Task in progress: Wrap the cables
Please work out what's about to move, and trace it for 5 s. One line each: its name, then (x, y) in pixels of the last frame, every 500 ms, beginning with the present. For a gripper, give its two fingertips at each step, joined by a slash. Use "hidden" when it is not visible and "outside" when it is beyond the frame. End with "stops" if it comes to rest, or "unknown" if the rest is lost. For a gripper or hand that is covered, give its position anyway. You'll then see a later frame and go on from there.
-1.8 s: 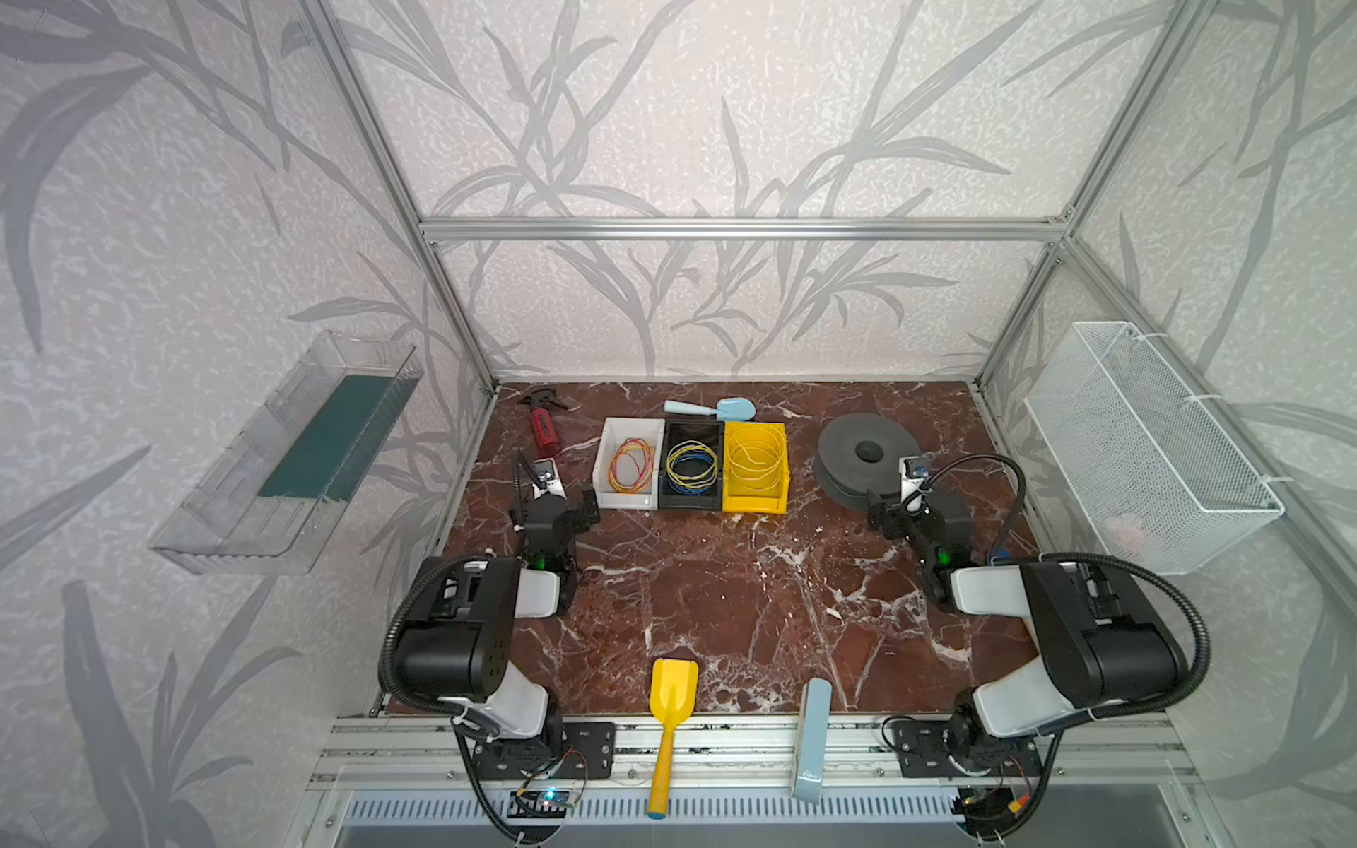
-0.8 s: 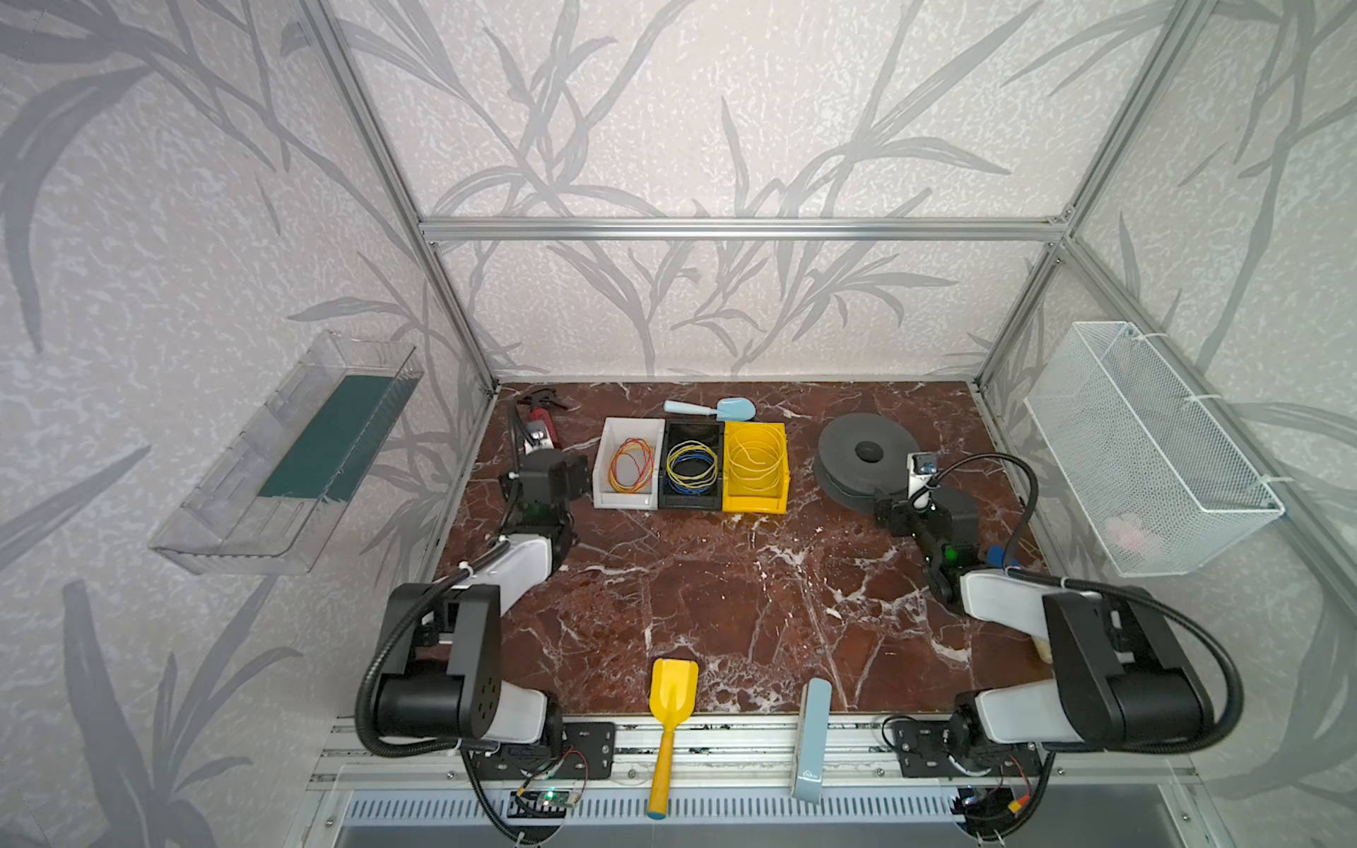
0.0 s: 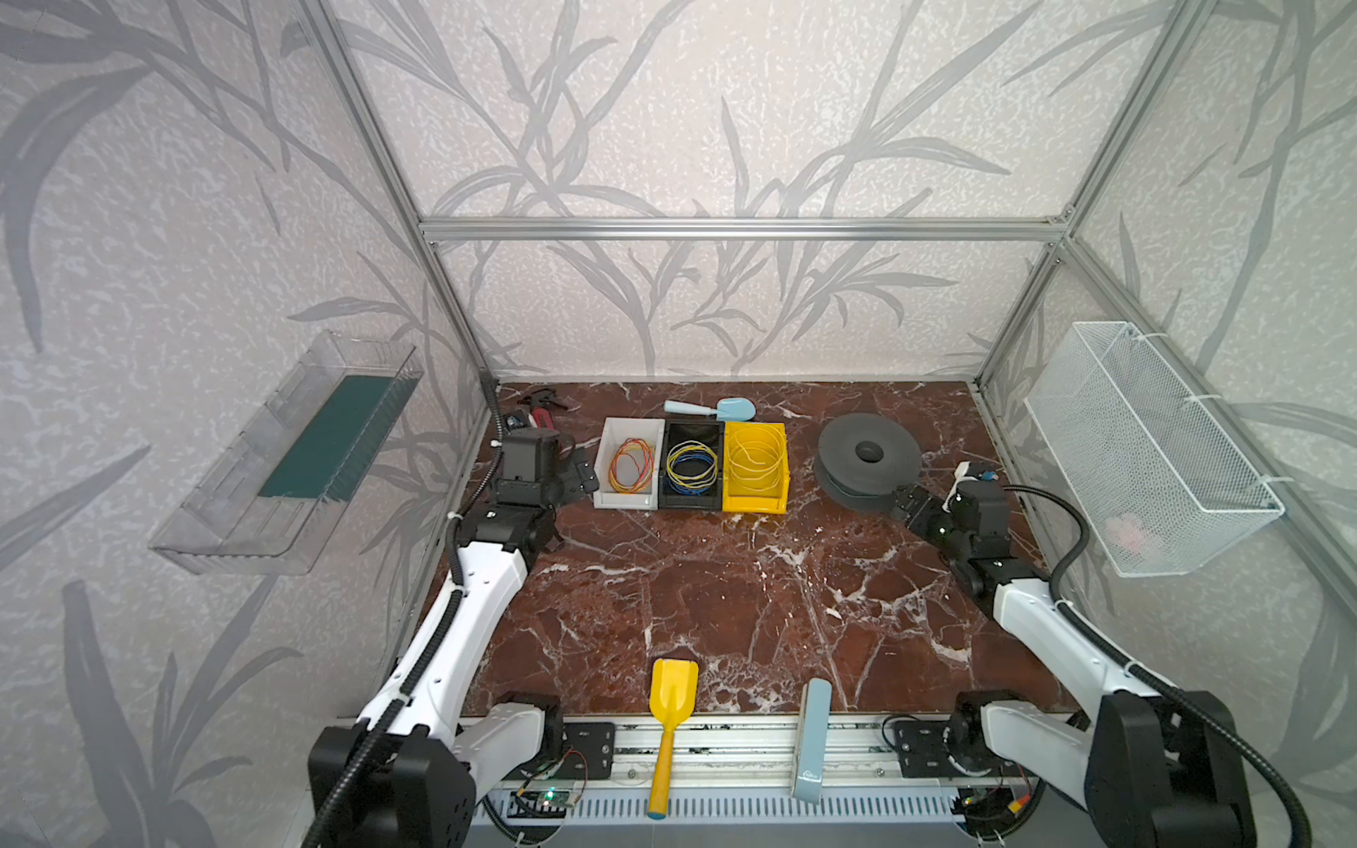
dark gray spool: (867, 460) (867, 460) (867, 460) (867, 460) (874, 456) (886, 467) (850, 511) (762, 557) (738, 572) stops
robot's left gripper: (522, 482)/(578, 460) (534, 477)/(588, 457) (538, 465)/(591, 447) (542, 456)/(594, 439) (550, 456)/(600, 441) (555, 456)/(605, 442) (561, 460)/(609, 446) (563, 467)/(612, 453) stops
robot's right gripper: (898, 490)/(941, 517) (895, 477)/(933, 507) (885, 464)/(914, 495) (882, 458)/(898, 478) (887, 439)/(888, 440) (903, 457)/(904, 459) (898, 459)/(900, 461) (762, 528)/(764, 530) (757, 539)/(758, 540) (757, 550)/(768, 559) (781, 535)/(806, 539)

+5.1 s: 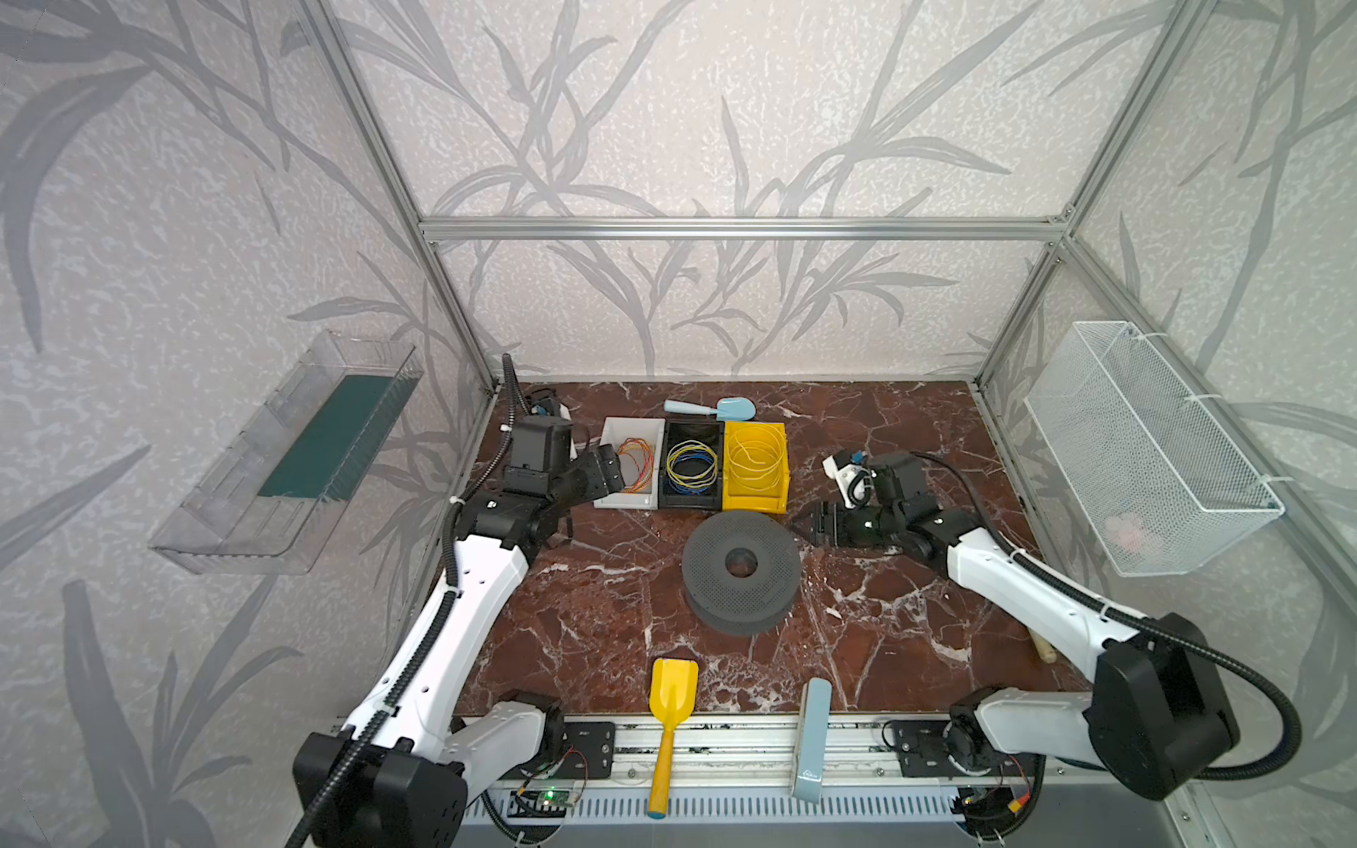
yellow cable: (755, 460) (755, 460) (755, 460) (755, 460) (755, 460) (755, 460) (755, 460) (755, 460) (758, 448) (774, 390) (780, 365)
robot's left gripper: (568, 475)/(617, 460) (576, 483)/(623, 470) (586, 486)/(632, 474) (589, 484)/(634, 472) (615, 474)/(655, 462) (720, 457)/(751, 446) (737, 450)/(762, 438) (754, 443)/(769, 435) (766, 444)/(767, 443) (774, 392)/(774, 392) (774, 366)/(774, 366)
robot's right gripper: (789, 526)/(815, 527) (781, 451)/(804, 447) (761, 433)/(781, 425) (762, 438)/(771, 433) (765, 437)/(770, 435) (778, 418)/(801, 409) (812, 433)/(838, 427) (809, 437)/(834, 433) (813, 438)/(838, 434) (840, 432)/(866, 427) (864, 414)/(886, 413)

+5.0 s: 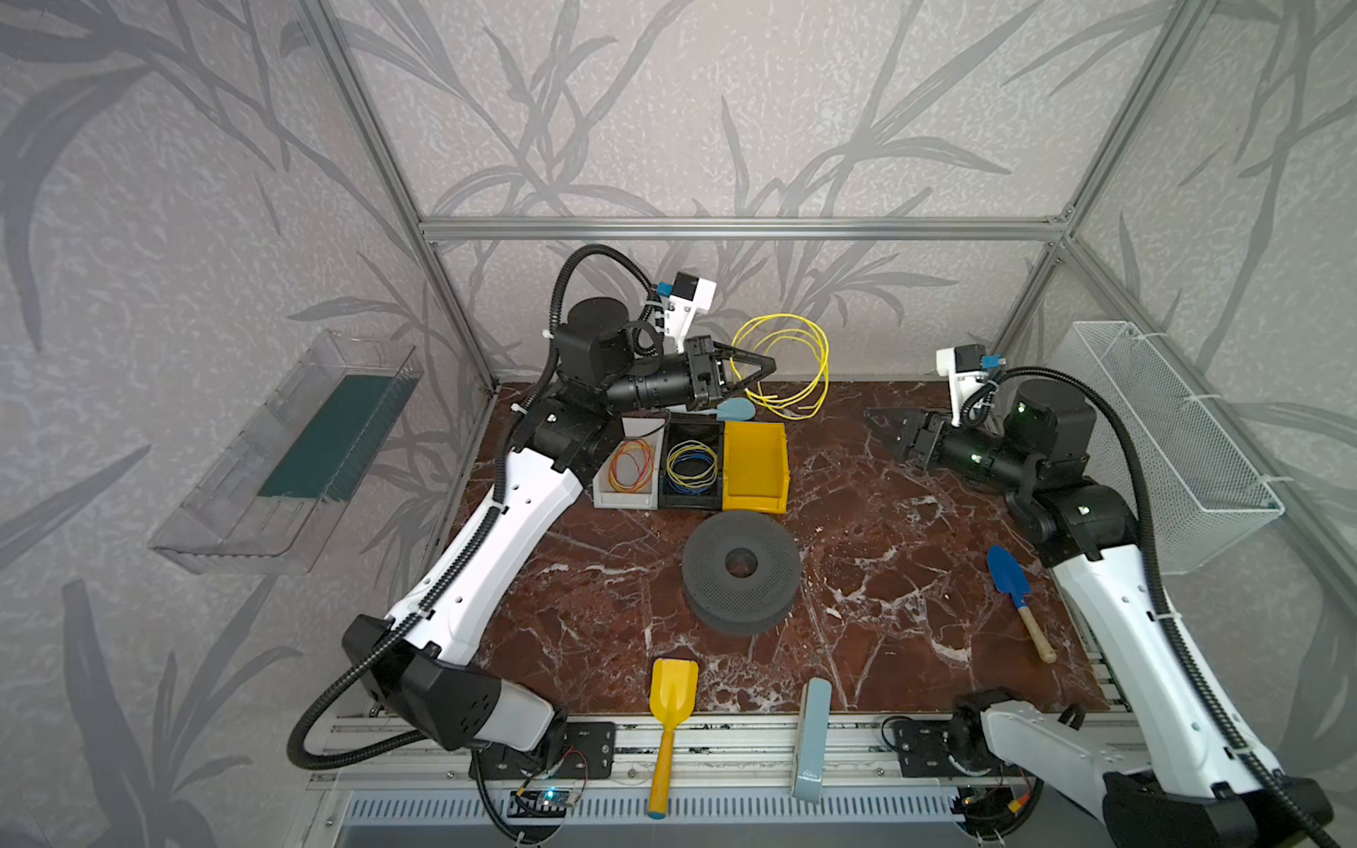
yellow cable: (780, 365) (772, 403) (772, 408) (771, 413) (770, 418) (768, 419) (768, 422) (764, 421) (750, 402) (733, 400) (725, 406)
robot's left gripper: (774, 366)/(774, 366) (761, 401)/(761, 401) (761, 408)/(761, 408) (761, 415)/(762, 415) (761, 418)/(761, 418) (759, 420)/(759, 420) (759, 421)/(759, 421) (759, 425)/(759, 425) (685, 386)/(685, 386) (536, 338)/(537, 338) (505, 345)/(506, 345)
robot's right gripper: (864, 413)/(886, 413) (838, 408)/(844, 404) (822, 409)/(826, 408) (802, 414)/(806, 415) (821, 407)/(830, 408) (817, 404)/(824, 405) (795, 420)/(800, 419) (769, 438)/(771, 437) (828, 442)/(829, 442) (910, 499)/(912, 499) (914, 520)/(916, 520)

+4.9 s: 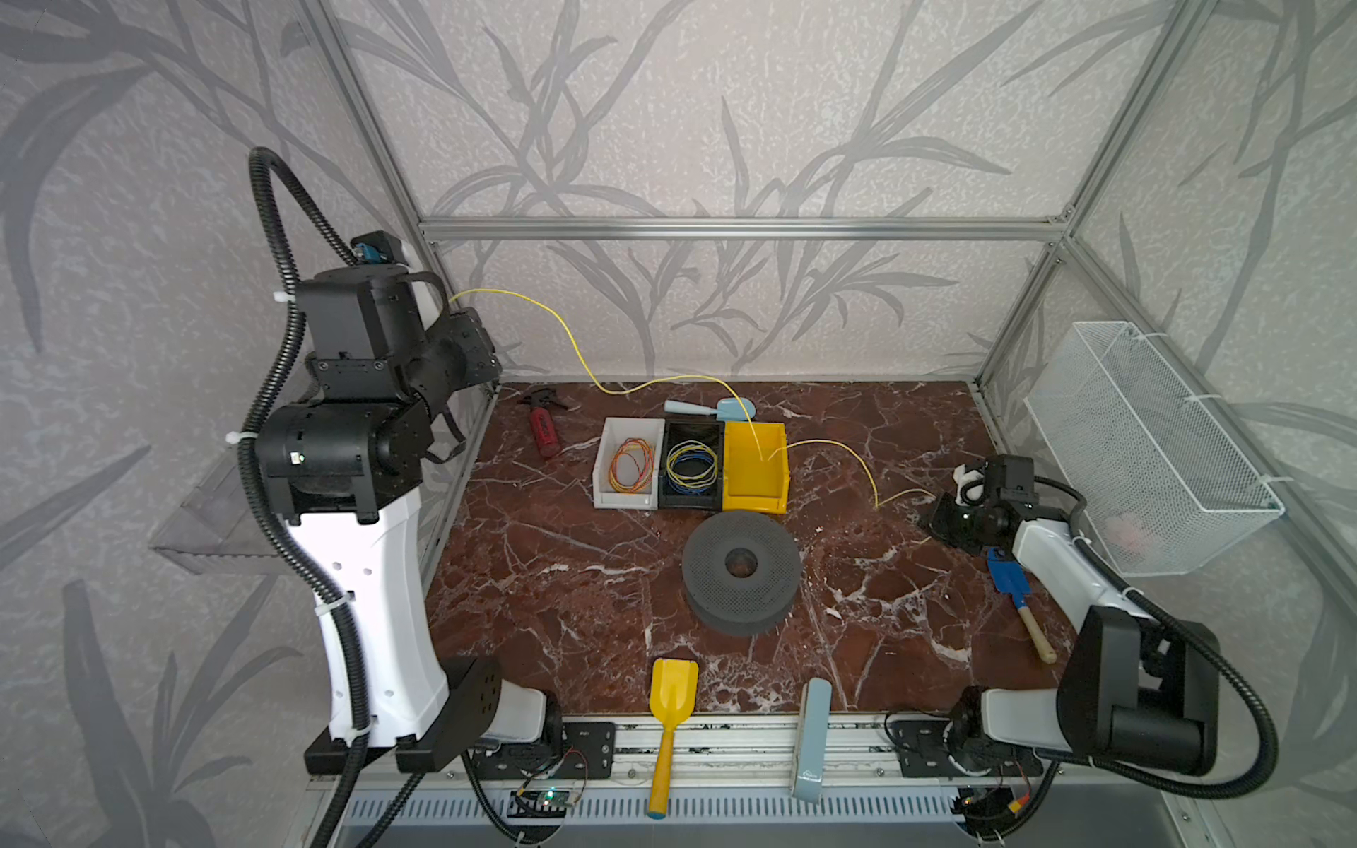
yellow cable: (723, 401) (734, 425) (744, 449) (743, 451) (755, 441) (791, 433) (827, 436) (833, 441) stops
robot's left gripper: (463, 330)/(464, 329) (600, 372)/(601, 372) (629, 382)/(630, 382) (634, 383)/(635, 382) (609, 382)/(610, 382) (522, 344)/(523, 345) (522, 341)/(523, 342) (520, 360)/(521, 360) (527, 408)/(565, 425) (592, 487)/(593, 488) (647, 516)/(648, 517)
robot's right gripper: (922, 523)/(923, 524) (889, 487)/(914, 501) (823, 462)/(852, 459) (740, 468)/(769, 456) (760, 467)/(761, 466) (844, 454)/(846, 454) (874, 445)/(876, 445) (879, 443)/(881, 443) (883, 427)/(884, 427) stops

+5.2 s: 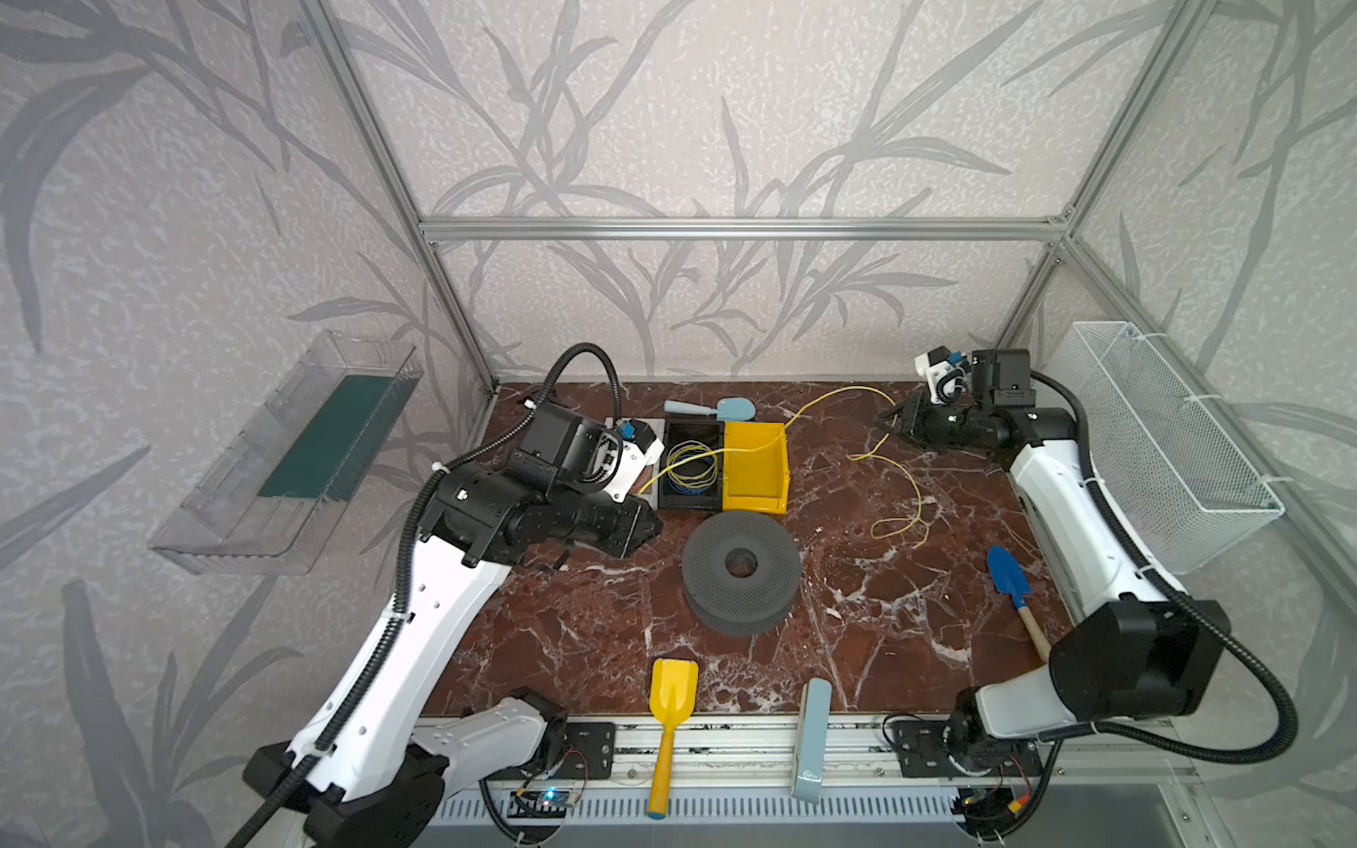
yellow cable: (827, 447) (814, 443) (806, 439) (797, 435) (789, 430) (789, 432) (787, 430) (780, 424) (787, 443) (816, 453) (800, 448)
robot's left gripper: (652, 524)/(662, 528) (636, 516)/(661, 523) (632, 509)/(651, 512) (539, 430)/(586, 437) (546, 376)/(595, 381) (561, 341)/(607, 347) (580, 338)/(602, 342) (593, 350)/(594, 350) (547, 364)/(548, 365) (547, 373)/(548, 373) (537, 445)/(585, 452)
robot's right gripper: (875, 420)/(876, 420) (871, 409)/(872, 410) (870, 402)/(871, 403) (861, 422)/(862, 423) (854, 442)/(855, 444) (852, 455)/(853, 456) (851, 457)/(851, 458) (850, 459)/(850, 460) (870, 468)/(871, 469) (895, 463)/(896, 464) (858, 466)/(859, 467)

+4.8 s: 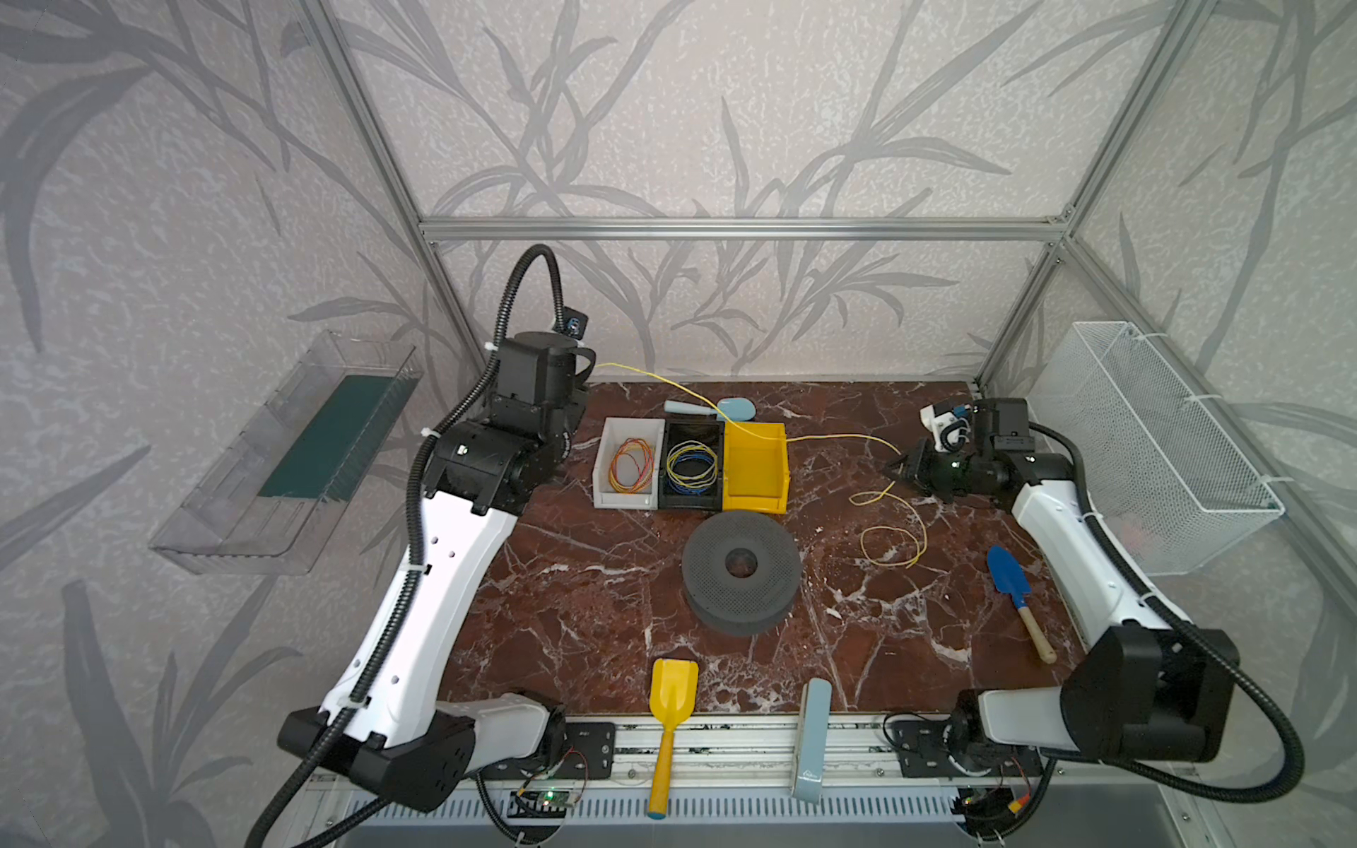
yellow cable: (810, 456) (788, 440) (750, 439) (699, 450) (663, 454) (667, 438) (645, 428) (637, 410) (636, 403) (622, 402) (616, 399)
robot's left gripper: (512, 371)/(559, 387) (565, 494)/(610, 494) (655, 502)/(685, 493) (757, 461)/(782, 452) (776, 427)/(797, 419) (787, 421)/(788, 421) (764, 409)/(765, 408) (767, 370)/(767, 370) stops
robot's right gripper: (882, 469)/(883, 470) (851, 459)/(852, 460) (831, 435)/(832, 436) (782, 446)/(783, 447) (764, 460)/(765, 460) (762, 468)/(763, 468) (771, 449)/(790, 446) (866, 439)/(888, 446) (833, 493)/(853, 501) (806, 511)/(819, 515) (807, 515)/(819, 519)

